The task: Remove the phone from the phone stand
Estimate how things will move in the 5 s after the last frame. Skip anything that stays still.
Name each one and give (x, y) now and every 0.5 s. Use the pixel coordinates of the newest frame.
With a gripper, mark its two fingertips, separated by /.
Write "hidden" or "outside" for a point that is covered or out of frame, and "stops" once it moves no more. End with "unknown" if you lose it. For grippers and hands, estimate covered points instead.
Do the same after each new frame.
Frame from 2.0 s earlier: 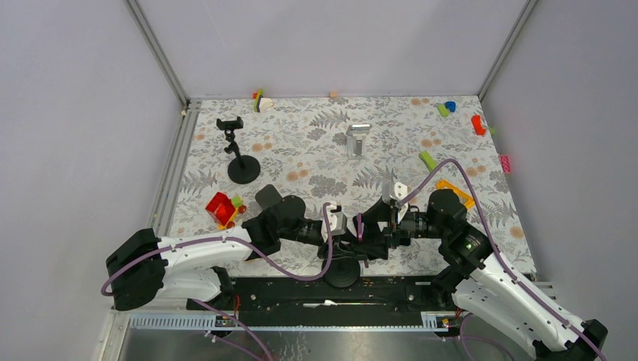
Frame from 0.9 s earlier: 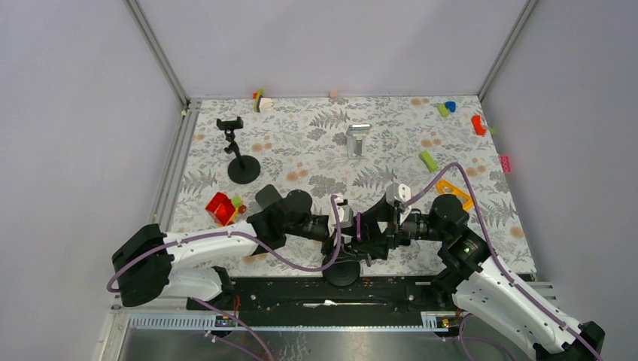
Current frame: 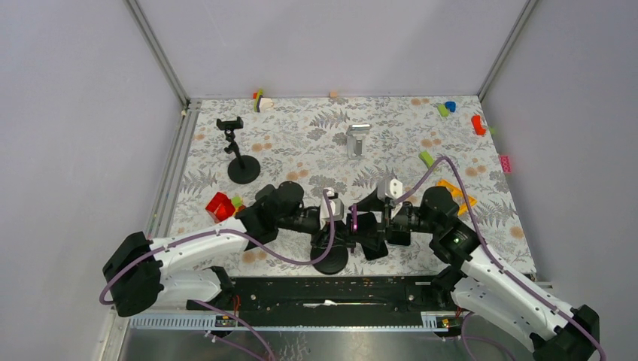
purple phone: (355, 225) (351, 223) (348, 223) (348, 227) (353, 232) (357, 240) (357, 242) (357, 239) (357, 241) (356, 245) (351, 250)
black phone stand with round base: (335, 248) (331, 246) (330, 246) (329, 248) (331, 248) (334, 250) (336, 253) (336, 255) (337, 257) (336, 261) (331, 267)
robot's left gripper: (350, 233)/(350, 241) (346, 230)/(346, 238) (345, 233)/(345, 242) (346, 236)/(345, 245) (348, 243)/(346, 251) (349, 249)/(347, 256) (350, 255)/(348, 260) (350, 250)/(349, 254) (351, 250)/(350, 253) (347, 254)/(346, 256) (339, 259)/(338, 261)
robot's right gripper: (346, 235)/(349, 209) (343, 234)/(345, 206) (340, 236)/(339, 208) (344, 238)/(339, 211) (348, 242)/(341, 217) (349, 246)/(342, 225) (351, 253)/(348, 229) (343, 237)/(347, 210) (345, 222)/(351, 202) (351, 198)/(370, 175) (346, 235)/(350, 215)

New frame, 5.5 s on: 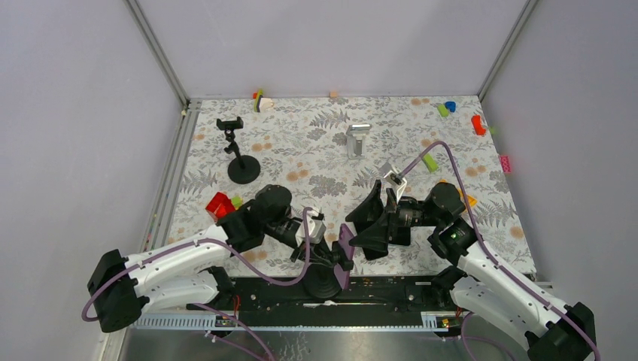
purple phone: (345, 255) (347, 247) (350, 239) (352, 231) (355, 219) (351, 213) (347, 208) (343, 204) (343, 200) (322, 199) (321, 198)
black phone stand with round base: (326, 273) (330, 267) (334, 261) (338, 255) (337, 247) (333, 241) (330, 238) (327, 236) (333, 231) stops
robot's left gripper: (336, 263)/(335, 265) (342, 259)/(341, 260) (345, 253)/(344, 254) (345, 244)/(345, 245) (346, 233)/(346, 235) (342, 228)/(343, 229) (337, 215)/(339, 225) (327, 210)/(337, 236) (339, 222)/(340, 226) (341, 218)/(343, 222) (345, 218)/(347, 222)
robot's right gripper: (349, 241)/(346, 219) (349, 244)/(345, 222) (350, 242)/(344, 223) (339, 239)/(344, 210) (337, 221)/(346, 198) (338, 216)/(352, 199) (342, 200)/(343, 199) (343, 198)/(345, 197) (346, 193)/(347, 193) stops

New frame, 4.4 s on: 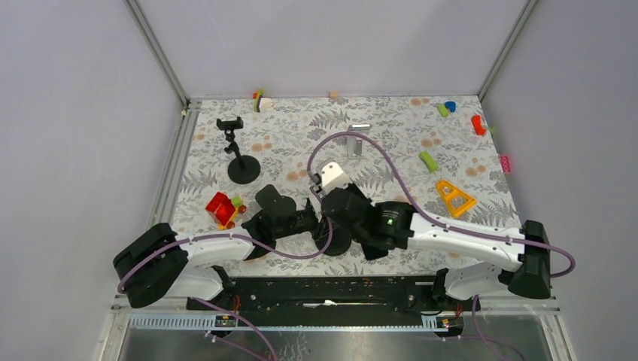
purple phone: (322, 199) (321, 198) hidden hidden hidden hidden hidden (340, 217) (339, 222) (338, 226) (336, 227)
black phone stand with round base: (331, 229) (331, 227) (335, 227) (339, 227) (338, 227) (337, 227) (336, 234) (335, 241) (333, 249) (330, 254) (330, 255)
robot's left gripper: (341, 218)/(343, 222) (344, 217)/(346, 221) (347, 219)/(349, 223) (348, 219)/(350, 223) (348, 218)/(350, 222) (349, 218)/(351, 222) (351, 226)/(352, 231) (347, 234)/(348, 239) (345, 247)/(344, 251) stops
robot's right gripper: (345, 190)/(346, 189) (343, 190)/(344, 190) (348, 194)/(350, 193) (348, 193)/(350, 192) (342, 193)/(344, 193) (337, 195)/(339, 194) (333, 200)/(356, 190) (338, 223)/(353, 202) (343, 249)/(349, 220) (335, 242)/(342, 212) (332, 241)/(338, 212)

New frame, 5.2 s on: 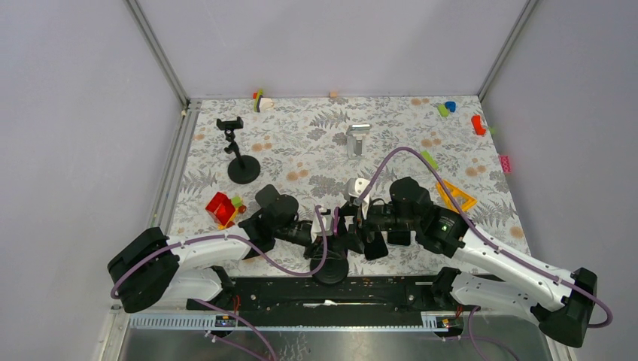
robot's left gripper: (344, 252)/(343, 257) (343, 254)/(342, 258) (343, 254)/(342, 259) (343, 254)/(342, 259) (344, 239)/(341, 268) (345, 234)/(340, 266) (344, 236)/(340, 260) (343, 236)/(341, 257) stops

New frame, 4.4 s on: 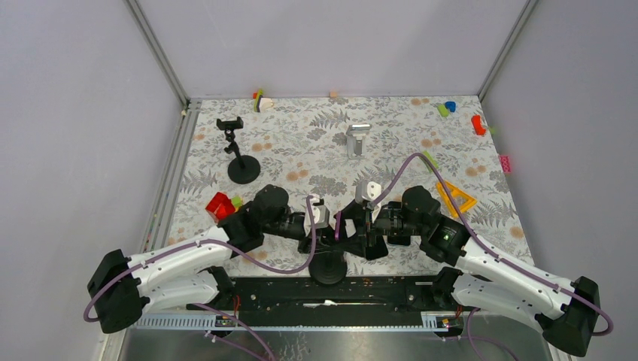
purple phone: (338, 229) (338, 229) (339, 229) (339, 228) (339, 226) (340, 221) (342, 216) (343, 212) (342, 220) (342, 227) (341, 231)
black phone stand with round base: (329, 256) (330, 256) (332, 255) (336, 254) (340, 253) (340, 251) (341, 248) (341, 246) (342, 248) (341, 252) (340, 254)
robot's left gripper: (340, 239)/(339, 248) (340, 240)/(339, 248) (343, 240)/(343, 249) (348, 243)/(347, 252) (349, 239)/(350, 248) (353, 234)/(354, 243) (348, 227)/(352, 239) (343, 220)/(352, 249) (337, 225)/(342, 255) (339, 227)/(341, 259) (343, 227)/(344, 255)
robot's right gripper: (331, 244)/(334, 218) (331, 244)/(333, 217) (335, 242)/(334, 216) (337, 242)/(334, 217) (338, 240)/(336, 215) (338, 234)/(343, 209) (337, 222)/(346, 199) (334, 223)/(341, 199) (336, 234)/(339, 208) (337, 244)/(335, 216) (338, 249)/(333, 221)

